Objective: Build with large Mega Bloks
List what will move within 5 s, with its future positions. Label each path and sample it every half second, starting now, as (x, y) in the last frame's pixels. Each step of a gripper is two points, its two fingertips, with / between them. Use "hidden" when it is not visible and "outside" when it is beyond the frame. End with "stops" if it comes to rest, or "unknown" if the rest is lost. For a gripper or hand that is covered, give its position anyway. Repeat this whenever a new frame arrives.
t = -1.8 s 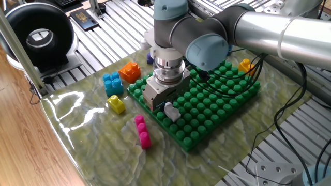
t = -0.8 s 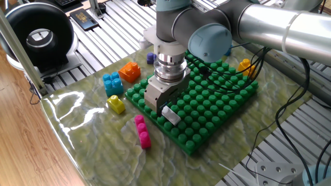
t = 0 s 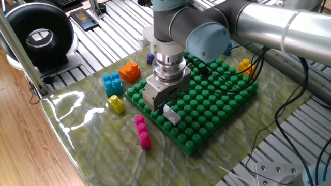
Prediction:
long white block: (165, 110) (165, 110) (166, 109) (166, 109) (169, 108) (172, 108) (174, 107) (175, 107) (176, 107) (176, 106) (179, 104)
green studded baseplate: (191, 92) (191, 92) (192, 92) (192, 91) (194, 90) (195, 89) (196, 87) (196, 86) (197, 86) (197, 85) (198, 83)
amber two-stud block: (246, 68) (246, 68) (246, 68) (246, 68) (247, 67) (247, 66) (248, 65) (248, 63) (249, 63) (249, 63) (249, 60)
gripper: (163, 112)/(173, 105) (165, 110)/(167, 109) (166, 109)/(167, 108) (166, 109)/(168, 108) (169, 108)/(170, 107) (171, 108)/(172, 107) (175, 106)/(177, 105) (175, 107)/(176, 105) (175, 107)/(177, 106) (178, 105)/(179, 104) (179, 105)/(180, 104)

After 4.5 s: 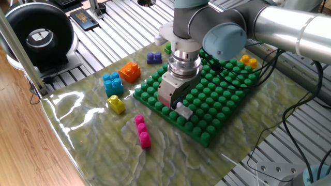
long white block: (176, 106) (179, 104) (181, 101) (183, 98) (182, 98) (180, 98) stops
green studded baseplate: (197, 85) (198, 83) (199, 80) (200, 78) (200, 78) stops
amber two-stud block: (249, 63) (249, 60) (250, 57) stops
gripper: (178, 105)/(179, 104) (179, 105)/(180, 104) (181, 99)/(183, 96) (182, 95)/(185, 90) (178, 96)/(181, 91) (176, 100)/(180, 93) (174, 103)/(179, 93) (173, 103)/(179, 93) (175, 103)/(181, 94) stops

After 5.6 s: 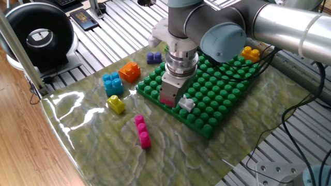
long white block: (179, 99) (179, 99) (179, 99) (179, 99) (179, 99) (179, 100) (178, 100) (179, 100) (181, 102) (186, 105) (190, 107)
gripper: (176, 103)/(179, 98) (179, 100)/(181, 98) (179, 96)/(180, 94) (179, 93)/(180, 92) (179, 94)/(180, 92) (179, 94)/(180, 93) (177, 96)/(178, 94) (177, 96)/(178, 95) (179, 98)/(180, 97) (178, 104)/(184, 95) (179, 101)/(180, 99)

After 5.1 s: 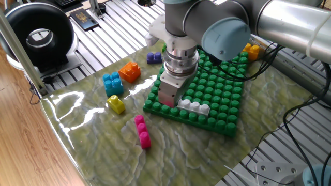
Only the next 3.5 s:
gripper: (178, 101)/(179, 99) (177, 101)/(178, 100) (178, 99)/(181, 94) (184, 103)/(189, 93) (183, 110)/(188, 100) (184, 101)/(185, 99) (179, 96)/(180, 95) (176, 96)/(177, 94)

